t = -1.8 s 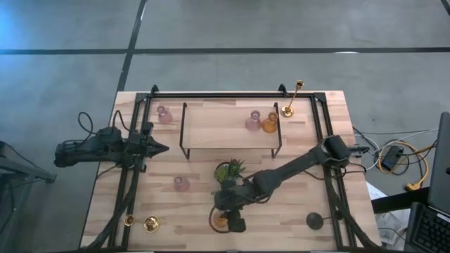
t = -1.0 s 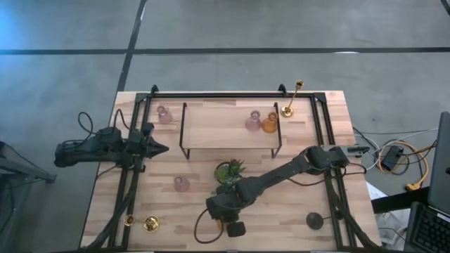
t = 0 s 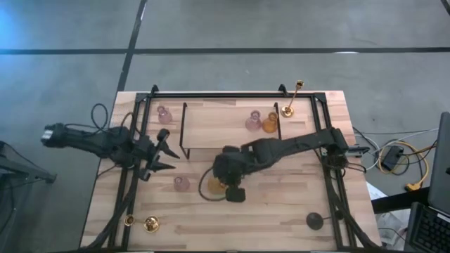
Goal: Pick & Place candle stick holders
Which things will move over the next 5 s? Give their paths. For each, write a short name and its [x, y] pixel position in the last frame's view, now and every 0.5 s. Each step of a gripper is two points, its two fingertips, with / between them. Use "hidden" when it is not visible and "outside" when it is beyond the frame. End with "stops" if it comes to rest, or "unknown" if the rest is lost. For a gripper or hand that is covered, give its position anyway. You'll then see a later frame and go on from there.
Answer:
amber glass candle holder: [217, 185] [220, 177] [220, 173] [219, 171] [218, 169] [217, 169] [217, 168] [217, 168] [216, 167] [216, 168] [214, 163]
robot's left gripper: [185, 159]/[181, 168] [207, 157]/[207, 167] [220, 163]/[220, 172] [223, 163]/[223, 172] [221, 158]/[221, 173] [219, 154]/[220, 169] [220, 156]/[221, 171] [221, 160]/[220, 174] [222, 159]/[222, 171] [222, 162]/[222, 170] [221, 160]/[221, 167]
robot's right gripper: [221, 181]/[221, 180] [222, 170]/[222, 170] [222, 165]/[222, 165] [223, 165]/[223, 165] [222, 164]/[222, 164] [220, 165]/[220, 164] [219, 165]/[219, 164] [219, 165]/[219, 164] [218, 166]/[218, 165] [218, 166]/[218, 166] [231, 169]/[231, 162]

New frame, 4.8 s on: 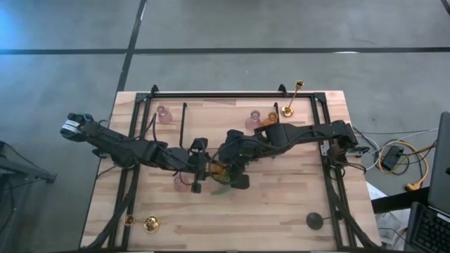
amber glass candle holder: [217, 168] [210, 154] [202, 141] [197, 130] [194, 123] [195, 121] [194, 121] stops
robot's left gripper: [222, 162]/[222, 169] [219, 152]/[220, 159] [207, 132]/[209, 138] [196, 119]/[199, 124] [193, 111]/[197, 115] [196, 110]/[200, 114] [194, 112]/[198, 115] [194, 113]/[198, 116] stops
robot's right gripper: [223, 169]/[222, 164] [245, 167]/[246, 160] [256, 172]/[257, 167] [265, 170]/[265, 168] [265, 171]/[265, 169] [269, 169]/[270, 168] stops

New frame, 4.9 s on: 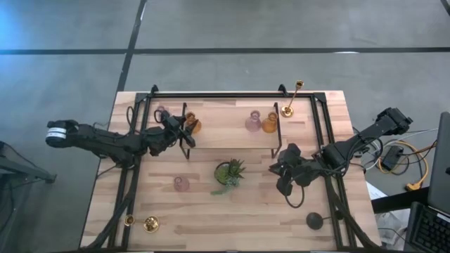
robot's left gripper: [193, 114]/[199, 119] [192, 113]/[200, 120] [190, 109]/[199, 119] [180, 94]/[191, 106] [172, 96]/[183, 109] [166, 103]/[178, 113] [162, 102]/[173, 110] [154, 100]/[166, 106] [151, 101]/[159, 107] stops
robot's right gripper: [268, 170]/[269, 168] [268, 170]/[269, 168] [268, 170]/[269, 168] [268, 170]/[269, 169] [268, 170]/[269, 169] [268, 168]/[269, 166] [267, 163]/[268, 161] stops

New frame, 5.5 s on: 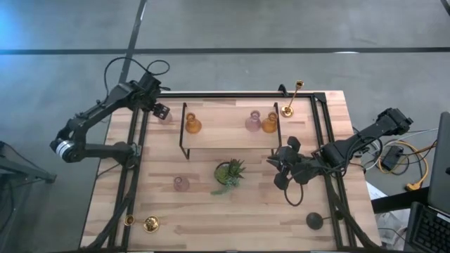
pink glass candle holder: [165, 116] [165, 116] [165, 116] [165, 116] [165, 116] [166, 114] [169, 112] [168, 107] [167, 102] [170, 99] [188, 106]
robot's left gripper: [151, 105]/[159, 110] [152, 106]/[160, 110] [154, 114]/[162, 116] [155, 118]/[163, 119] [158, 114]/[168, 116] [158, 110]/[169, 112] [159, 108]/[170, 109] [164, 107]/[169, 108] [163, 105]/[168, 106] [160, 79]/[166, 82] [190, 83]/[193, 88]

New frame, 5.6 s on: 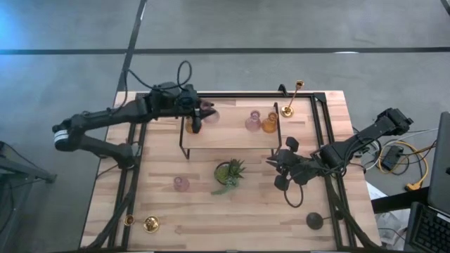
pink glass candle holder: [210, 114] [212, 119] [211, 120] [210, 120] stops
robot's left gripper: [212, 103]/[214, 109] [217, 111]/[218, 116] [215, 114]/[217, 119] [216, 109]/[218, 115] [211, 111]/[216, 115] [210, 113]/[216, 116] [209, 114]/[214, 117] [208, 113]/[214, 116] [207, 113]/[215, 117] stops

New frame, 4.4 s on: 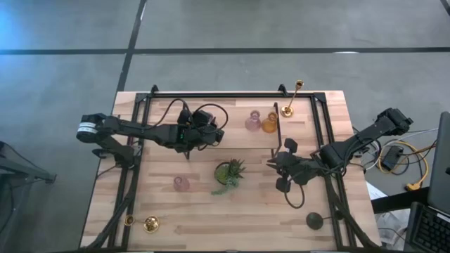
robot's left gripper: [207, 113]/[215, 116] [206, 111]/[214, 114] [207, 109]/[214, 113] [206, 110]/[214, 114] [205, 109]/[215, 115] [207, 107]/[218, 113] [213, 104]/[223, 113] [233, 132]/[235, 136] [226, 125]/[227, 125] [223, 122]/[223, 122] [218, 117]/[218, 117]

